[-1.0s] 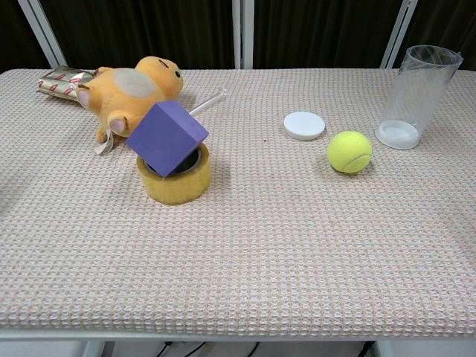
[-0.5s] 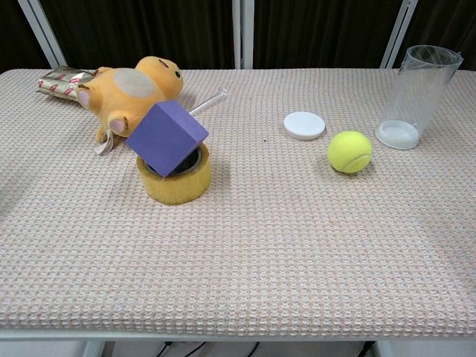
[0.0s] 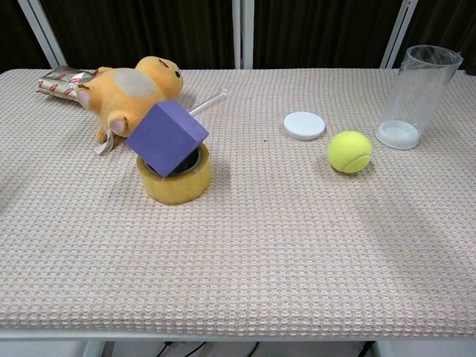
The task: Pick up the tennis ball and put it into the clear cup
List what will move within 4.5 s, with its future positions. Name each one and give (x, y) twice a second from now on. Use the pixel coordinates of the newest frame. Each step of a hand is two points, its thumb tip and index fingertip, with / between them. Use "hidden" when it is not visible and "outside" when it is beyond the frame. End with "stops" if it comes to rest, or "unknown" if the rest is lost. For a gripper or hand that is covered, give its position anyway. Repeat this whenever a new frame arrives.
yellow tennis ball: (350, 152) (350, 152) (350, 152) (349, 143) (345, 104) hidden (469, 19) (455, 32) (423, 78) (403, 122)
five-fingered robot hand: outside (411, 178)/(363, 108) (370, 180)/(333, 128) (355, 163)/(329, 128) (350, 127)/(324, 87) outside (471, 41)/(475, 0) (456, 53)/(468, 7) (451, 58)/(475, 4) outside

